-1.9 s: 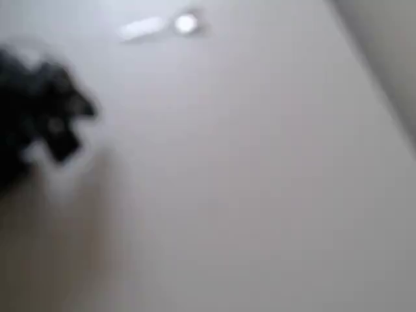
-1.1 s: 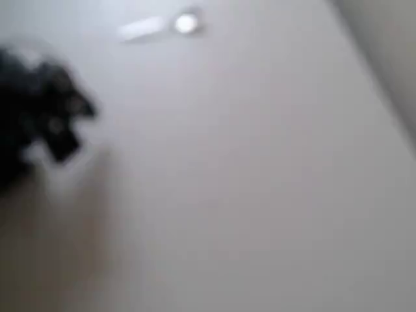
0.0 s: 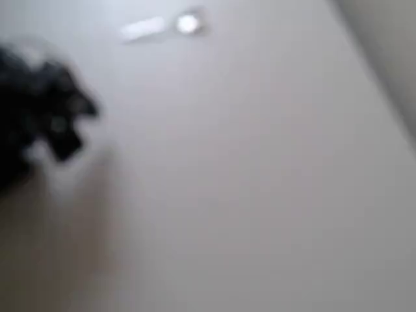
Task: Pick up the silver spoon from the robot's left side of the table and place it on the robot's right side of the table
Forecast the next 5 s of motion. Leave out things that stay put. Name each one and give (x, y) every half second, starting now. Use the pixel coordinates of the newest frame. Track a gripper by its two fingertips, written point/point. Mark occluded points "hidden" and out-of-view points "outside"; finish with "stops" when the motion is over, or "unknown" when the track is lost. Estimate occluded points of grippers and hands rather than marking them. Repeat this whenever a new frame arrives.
silver spoon: (166, 25) (168, 25) (164, 25) (164, 25) (164, 25) (164, 25) (164, 25) (165, 31) (168, 42) (171, 27) (174, 50)
black robot gripper: (97, 116)/(98, 111) (99, 116)/(100, 111) (95, 116)/(96, 111) (94, 116)/(95, 111) (92, 120)/(96, 113) (103, 46)/(93, 38) (132, 33)/(126, 17) (153, 38)/(151, 23) (166, 40)/(164, 33) (172, 28)/(171, 22) (177, 55)/(177, 48)

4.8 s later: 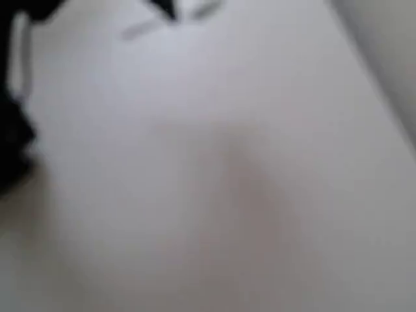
silver spoon: (172, 19) (178, 97) (181, 173) (182, 198) stops
black robot gripper: (176, 21)/(175, 16) (180, 105)/(180, 96) (181, 185)/(183, 171) (193, 216)/(196, 185) (216, 144)/(209, 122) (113, 61)/(110, 50) (86, 91)/(85, 85) (96, 134)/(96, 128) stops

